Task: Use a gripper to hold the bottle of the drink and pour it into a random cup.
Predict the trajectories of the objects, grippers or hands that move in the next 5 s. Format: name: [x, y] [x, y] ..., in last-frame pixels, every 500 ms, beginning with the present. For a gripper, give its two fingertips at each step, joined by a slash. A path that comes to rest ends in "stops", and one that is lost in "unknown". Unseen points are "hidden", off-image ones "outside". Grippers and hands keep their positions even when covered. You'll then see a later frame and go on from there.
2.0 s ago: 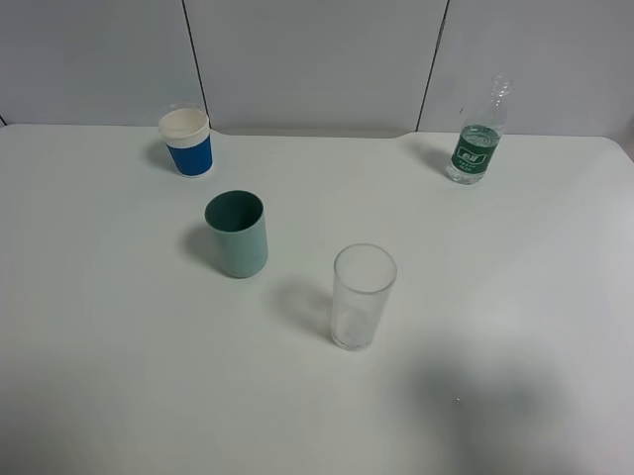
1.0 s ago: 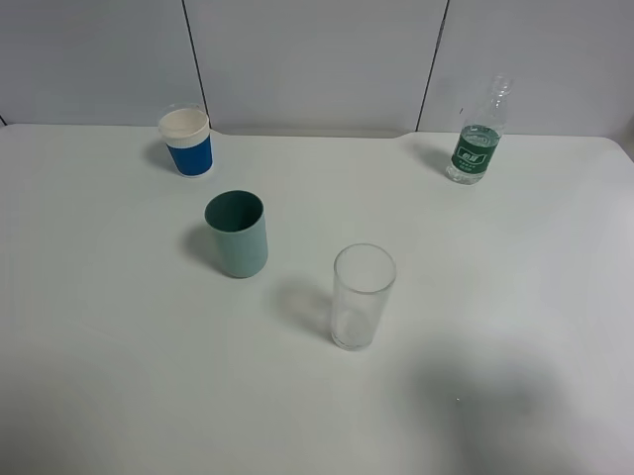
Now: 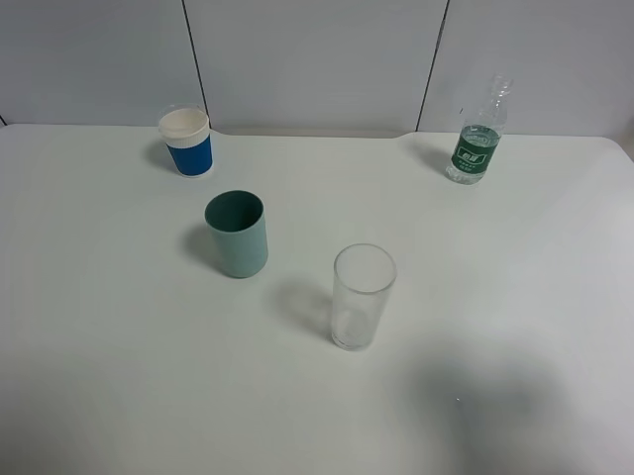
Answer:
black robot gripper: outside outside outside outside [594, 190]/[597, 175] [543, 195]/[566, 164] [505, 181]/[526, 154] [478, 180]/[497, 161] [474, 182]/[491, 170] [466, 166]/[488, 156] [454, 153]/[485, 141]

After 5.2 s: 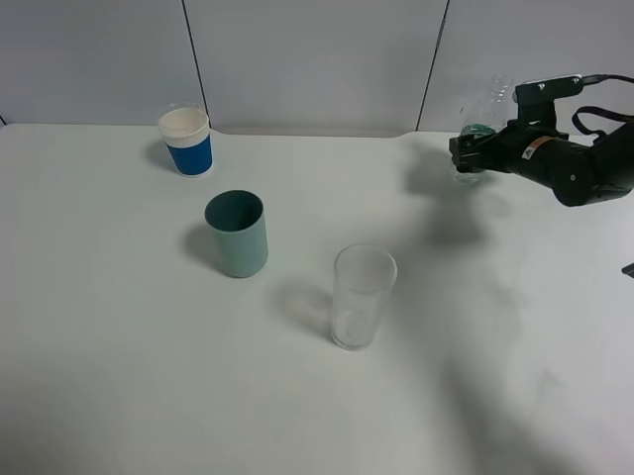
clear plastic bottle with green label: [480, 135] [480, 134] [474, 134] [460, 132] [420, 118] [373, 124] [341, 143] [329, 150] [335, 149] [329, 153] [321, 158]
black robot gripper: [451, 148]/[484, 137] [446, 144]/[485, 134] [445, 155]/[461, 130] [432, 153]/[449, 129] [394, 124]/[425, 105] [345, 134]/[375, 107] [317, 162]/[338, 122] [313, 177]/[327, 127] [321, 180]/[327, 123] [316, 185]/[309, 127] [312, 192]/[289, 138]

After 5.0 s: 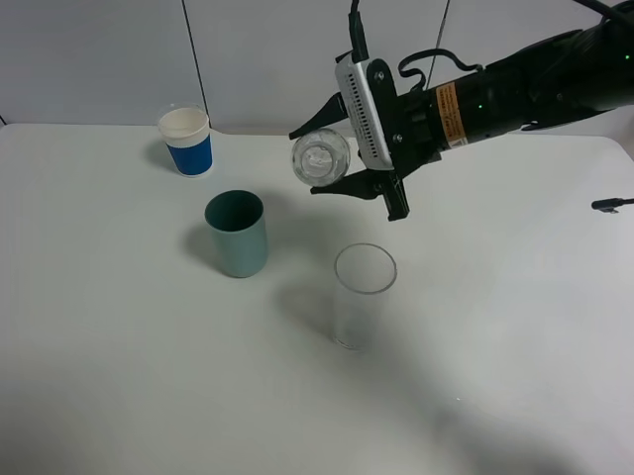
clear plastic bottle with green label: [321, 157] [325, 169] [336, 168] [347, 162] [345, 161] [341, 164] [338, 165] [336, 165] [332, 166] [325, 169] [319, 173]
black robot gripper: [311, 191]/[289, 137] [324, 199]/[290, 151] [331, 200]/[300, 151] [344, 189]/[314, 146] [344, 185]/[312, 149] [339, 184]/[306, 153] [335, 183]/[304, 155] [333, 181]/[302, 158] [328, 181]/[299, 161] [321, 182]/[292, 166] [315, 183]/[286, 170]

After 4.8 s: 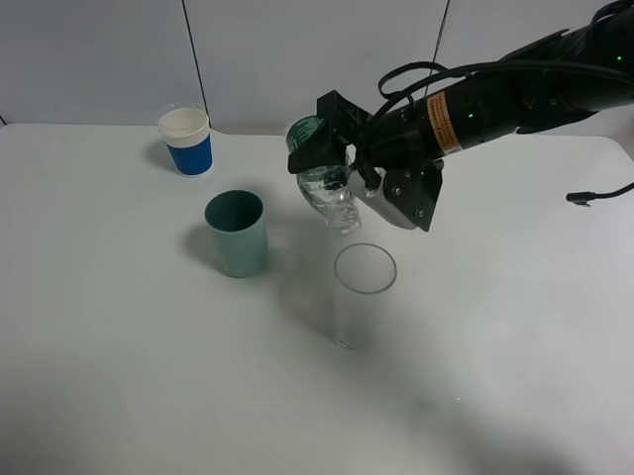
clear plastic bottle with green label: [321, 171] [315, 175] [313, 177] [312, 178] [311, 178] [310, 178] stops
black robot gripper: [317, 183]/[288, 168] [311, 184]/[282, 172] [308, 184]/[279, 175] [307, 183]/[278, 177] [306, 183]/[277, 179] [306, 183]/[277, 179] [306, 182]/[277, 180] [306, 182]/[277, 180] [306, 181]/[277, 181] [305, 180]/[276, 181] [302, 177]/[273, 181]

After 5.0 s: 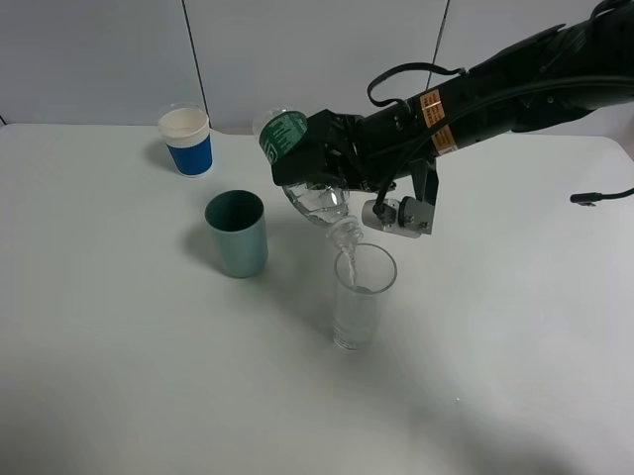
clear plastic bottle with green label: [306, 175] [302, 177] [303, 175] [302, 175] [295, 177] [293, 171] [290, 172] [295, 155] [308, 115] [320, 75] [355, 63]
black robot gripper: [302, 177]/[273, 181] [298, 177]/[270, 184] [300, 174]/[271, 184] [299, 173]/[270, 185] [293, 172]/[263, 190] [292, 166]/[262, 187] [290, 166]/[261, 189] [290, 152]/[268, 165] [291, 120]/[287, 108] [292, 88]/[306, 51] [322, 76]/[347, 33]

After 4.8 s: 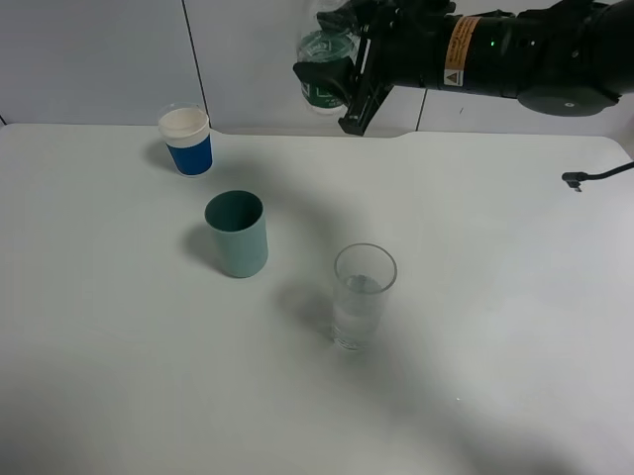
clear plastic bottle with green label: [328, 51] [396, 79] [417, 125] [425, 154] [425, 157] [424, 146] [423, 134] [396, 138] [378, 140] [380, 143] [381, 146]
black robot gripper: [293, 68]/[318, 17] [365, 87]/[390, 56] [388, 129]/[410, 106] [395, 163]/[414, 138] [395, 165]/[414, 140] [393, 160]/[412, 134] [390, 155]/[409, 129] [374, 166]/[382, 136] [354, 144]/[386, 124] [354, 148]/[388, 127] [354, 152]/[389, 131]

